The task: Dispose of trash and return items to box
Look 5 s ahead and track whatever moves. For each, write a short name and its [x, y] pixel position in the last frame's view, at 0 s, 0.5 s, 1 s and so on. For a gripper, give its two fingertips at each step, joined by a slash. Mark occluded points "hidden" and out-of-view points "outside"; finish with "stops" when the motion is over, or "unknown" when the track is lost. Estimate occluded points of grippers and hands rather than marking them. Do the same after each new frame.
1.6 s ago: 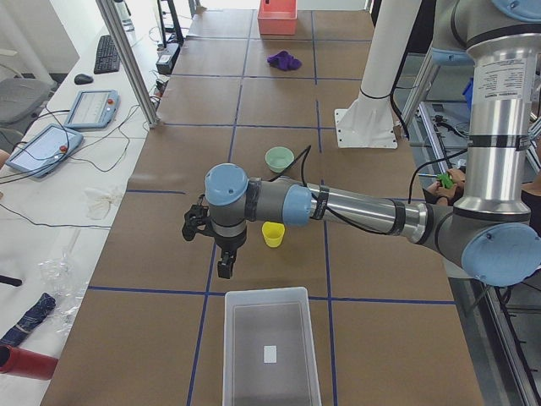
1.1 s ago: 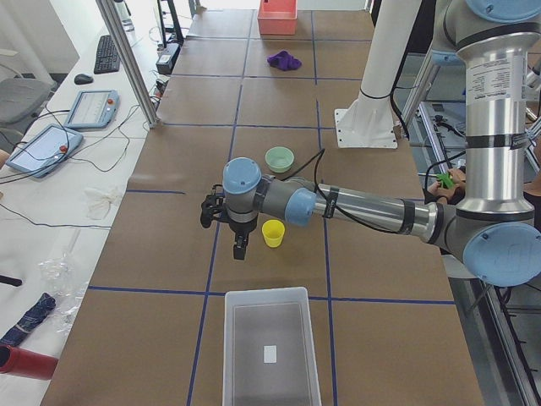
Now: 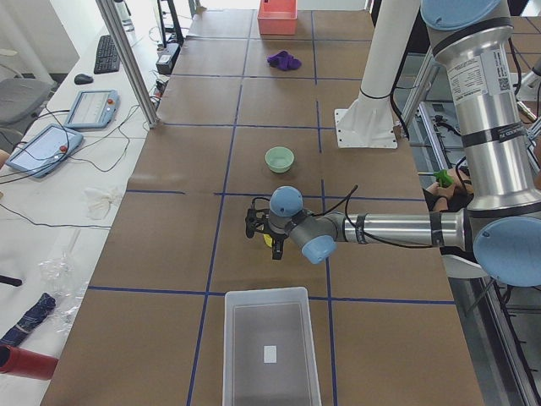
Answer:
yellow cup: [273, 233] [273, 233] [273, 233] [273, 233] [270, 218] [265, 200] [253, 196] [234, 204] [215, 212] [204, 242] [197, 276]
robot's left gripper: [275, 254]/[277, 229] [273, 252]/[275, 228] [271, 252]/[272, 230] [271, 245]/[271, 238] [269, 226]/[269, 226] [265, 208]/[265, 207] [256, 200]/[256, 200] [231, 202]/[232, 201] [210, 217]/[210, 217] [197, 248]/[197, 247] [190, 285]/[190, 284]
robot's right gripper: [267, 5]/[269, 0] [267, 5]/[269, 0] [267, 5]/[269, 0] [267, 5]/[268, 0] [267, 5]/[268, 1] [265, 8]/[266, 3] [268, 23]/[269, 18] [272, 41]/[273, 37] [278, 54]/[278, 49] [285, 62]/[284, 55] [287, 62]/[286, 59]

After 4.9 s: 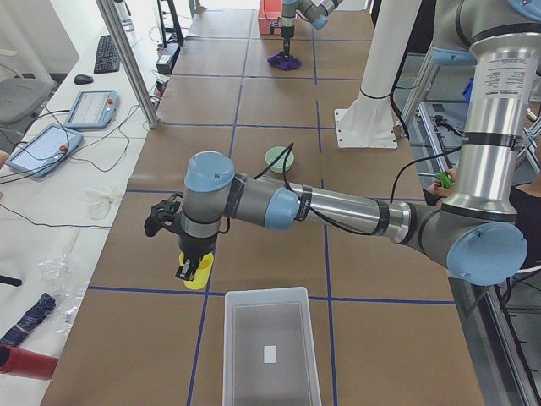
yellow cup: [196, 271] [202, 302] [229, 321] [246, 323] [261, 323] [275, 322] stops
purple cloth: [284, 61] [286, 58] [280, 46] [276, 33] [273, 21] [271, 10] [271, 4] [272, 4] [275, 11] [276, 16] [276, 16]
robot's left gripper: [190, 277]/[191, 276] [195, 311]/[196, 310] [222, 333]/[222, 331] [255, 327]/[255, 326] [270, 328]/[270, 327] [265, 333]/[271, 318] [242, 305]/[254, 277] [221, 253]/[229, 225] [231, 214]/[236, 190] [244, 196]/[248, 172] [262, 181]/[263, 159]
robot's right gripper: [287, 63]/[286, 58] [288, 55]/[288, 54] [283, 40]/[283, 39] [279, 19]/[279, 19] [276, 5]/[276, 4] outside outside outside outside outside outside

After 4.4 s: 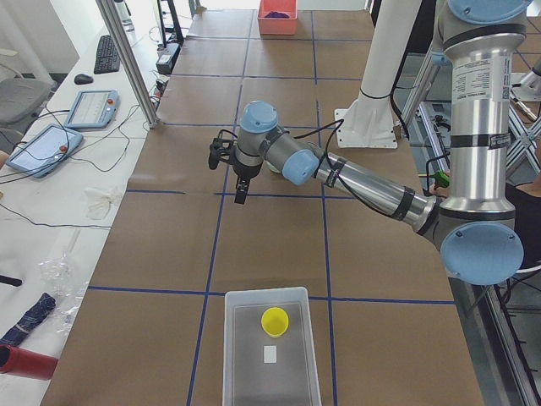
light green bowl: [279, 159] [279, 159] [279, 159] [279, 159] [279, 159] [279, 158] [275, 154] [265, 145] [247, 173] [228, 205] [210, 236]
robot's left gripper: [239, 202]/[243, 178] [258, 184]/[259, 162] [271, 174]/[269, 154] [276, 173]/[272, 156] [282, 176]/[279, 160] [282, 175]/[281, 167] [282, 165]/[282, 164] [265, 158]/[265, 157] [243, 169]/[243, 169] [220, 200]/[221, 199] [201, 247]/[202, 247]
robot's right gripper: outside outside [277, 3]/outside [278, 9]/[277, 2] [275, 8]/[274, 1] [275, 8]/[273, 1] [275, 8]/[274, 1] [275, 9]/[275, 3] [277, 11]/[276, 4] [275, 13]/[274, 6] [267, 13]/[267, 7]

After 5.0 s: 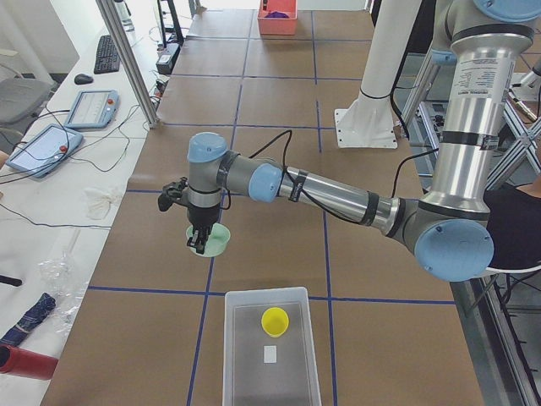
light green bowl: [208, 239] [213, 284] [237, 318] [264, 351] [271, 368] [271, 379] stops
robot's left gripper: [201, 252]/[201, 251] [205, 300]/[205, 299] [226, 347]/[226, 345] [262, 379]/[263, 378] [262, 389]/[266, 377] [239, 372]/[250, 337] [234, 308]/[241, 275] [239, 279]/[246, 250] [240, 282]/[247, 253] [242, 289]/[248, 259] [241, 295]/[247, 265]

